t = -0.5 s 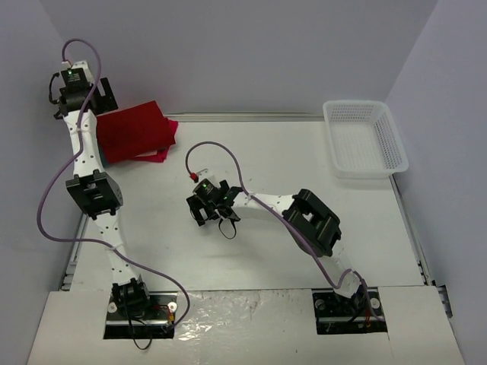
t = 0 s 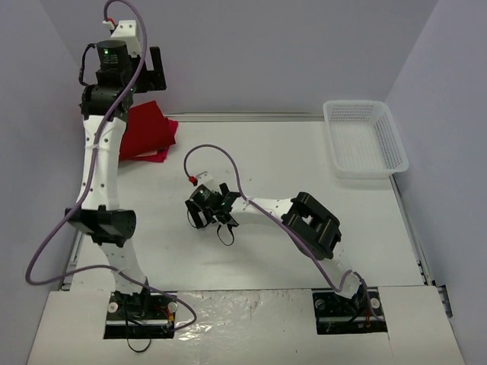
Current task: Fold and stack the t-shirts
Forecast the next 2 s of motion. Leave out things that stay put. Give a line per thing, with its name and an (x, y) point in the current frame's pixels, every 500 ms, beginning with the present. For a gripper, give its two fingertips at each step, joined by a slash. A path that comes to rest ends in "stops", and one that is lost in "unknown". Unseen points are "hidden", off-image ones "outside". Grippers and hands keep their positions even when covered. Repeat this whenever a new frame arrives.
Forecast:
left gripper: (113, 49)/(154, 47) (149, 132)/(187, 133) (178, 165)/(221, 178) (186, 176)/(228, 190) (190, 182)/(232, 196)
right gripper: (189, 202)/(223, 184) (217, 200)/(253, 186) (241, 196)/(284, 184) (241, 203)/(283, 190) (242, 208)/(283, 194)

